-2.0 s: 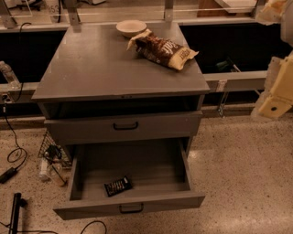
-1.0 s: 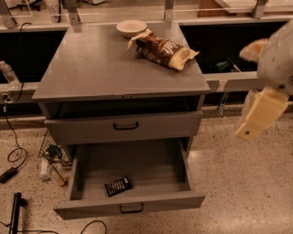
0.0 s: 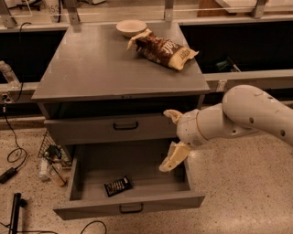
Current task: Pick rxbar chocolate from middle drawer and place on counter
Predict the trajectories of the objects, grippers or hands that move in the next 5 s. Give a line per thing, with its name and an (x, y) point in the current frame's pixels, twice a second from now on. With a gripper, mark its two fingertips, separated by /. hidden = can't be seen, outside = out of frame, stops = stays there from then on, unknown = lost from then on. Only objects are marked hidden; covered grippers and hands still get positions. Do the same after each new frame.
robot gripper with yellow fingers: (161, 170)/(164, 112) (157, 175)/(162, 119) (149, 181)/(153, 133) (141, 183)/(143, 145) (133, 185)/(131, 157) (131, 192)/(126, 151) (126, 194)/(121, 152) (123, 194)/(119, 154) (120, 193)/(117, 156) (117, 193)/(115, 158) (116, 193)/(114, 164)

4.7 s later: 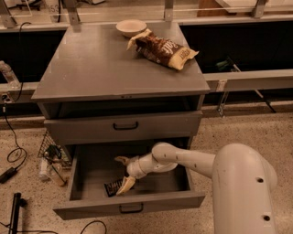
black rxbar chocolate bar: (118, 186) (118, 186) (118, 186) (118, 186) (119, 186) (127, 177) (134, 169) (139, 159) (141, 151) (140, 146) (135, 133)
robot gripper with yellow fingers: (117, 194)/(115, 159) (116, 192)/(114, 166) (116, 191)/(114, 173) (116, 188)/(115, 178) (116, 184)/(115, 181) (123, 176)/(122, 174) (130, 169)/(129, 166) (135, 159)/(135, 156) (136, 150)/(136, 148) (135, 144)/(135, 142) (130, 131)/(130, 128)

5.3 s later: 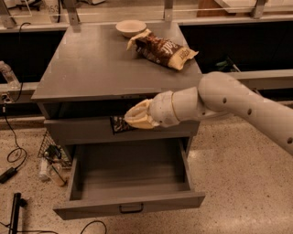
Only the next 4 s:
black rxbar chocolate bar: (130, 123) (121, 106) (111, 89) (101, 84) (91, 79) (85, 76) (88, 78) stops
robot gripper with yellow fingers: (125, 120)/(125, 117) (116, 102)/(116, 99) (107, 83)/(107, 79) (97, 78)/(97, 74) (87, 73)/(86, 70) (82, 74)/(82, 63) (86, 83)/(89, 52) (103, 81)/(110, 36) (124, 73)/(136, 22)

